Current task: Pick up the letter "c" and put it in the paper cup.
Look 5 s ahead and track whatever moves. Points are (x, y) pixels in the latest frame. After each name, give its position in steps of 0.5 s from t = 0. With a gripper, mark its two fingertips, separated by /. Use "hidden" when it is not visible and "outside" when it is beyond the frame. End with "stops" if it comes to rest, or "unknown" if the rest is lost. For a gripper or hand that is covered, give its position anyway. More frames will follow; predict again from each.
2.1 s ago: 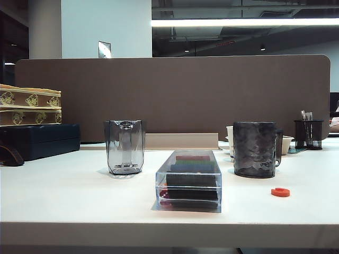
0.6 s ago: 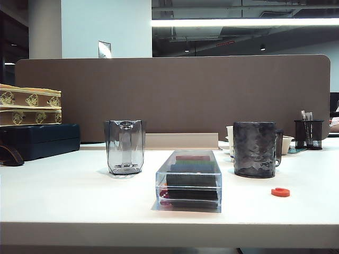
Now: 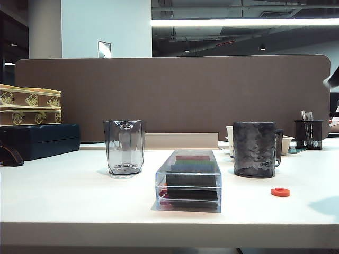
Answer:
robot's right gripper: (330, 77)/outside (313, 128)/(324, 128) (299, 149)/(311, 149) (290, 156)/(302, 157) (288, 166)/(302, 168) (295, 175)/(310, 177) (298, 190)/(312, 189) (284, 191)/(297, 190) (272, 189)/(286, 188) stops

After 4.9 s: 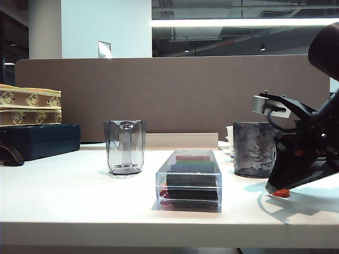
orange-red letter c: (280, 193) (283, 192) (285, 192) (286, 192) (286, 192) (286, 192) (286, 192) (287, 192) (288, 192) (291, 191) (292, 191)
robot's right gripper: (272, 190)/(286, 188) (274, 188)/(284, 187) (273, 188)/(284, 187) (271, 180)/(285, 178) (283, 185)/(298, 183) (286, 187)/(301, 185) (284, 188)/(299, 186) (280, 186)/(295, 184) (284, 188)/(298, 186) (285, 188)/(296, 186) (286, 187)/(294, 186)

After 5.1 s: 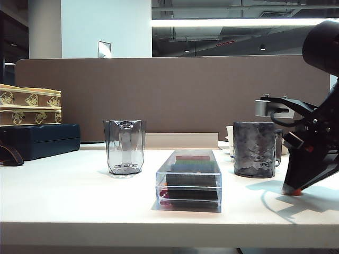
orange-red letter c: (292, 191) (288, 183) (276, 151) (260, 102) (255, 92) (250, 97) (246, 104) (242, 112) hidden hidden hidden
robot's right gripper: (286, 187)/(294, 186) (282, 181)/(290, 180) (271, 150)/(278, 149) (254, 93)/(262, 92) (253, 93)/(260, 91) (245, 89)/(252, 87) (245, 107)/(252, 105) (236, 108)/(242, 107) (238, 125)/(244, 124) stops

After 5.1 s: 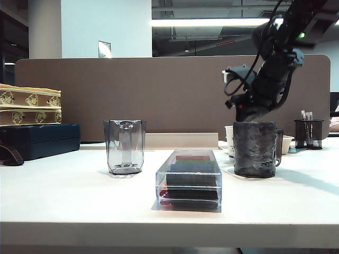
robot's right gripper: (237, 123)/(246, 121) (244, 91)/(250, 90) (258, 82)/(265, 82) (269, 36)/(277, 36) outside outside outside outside outside outside outside

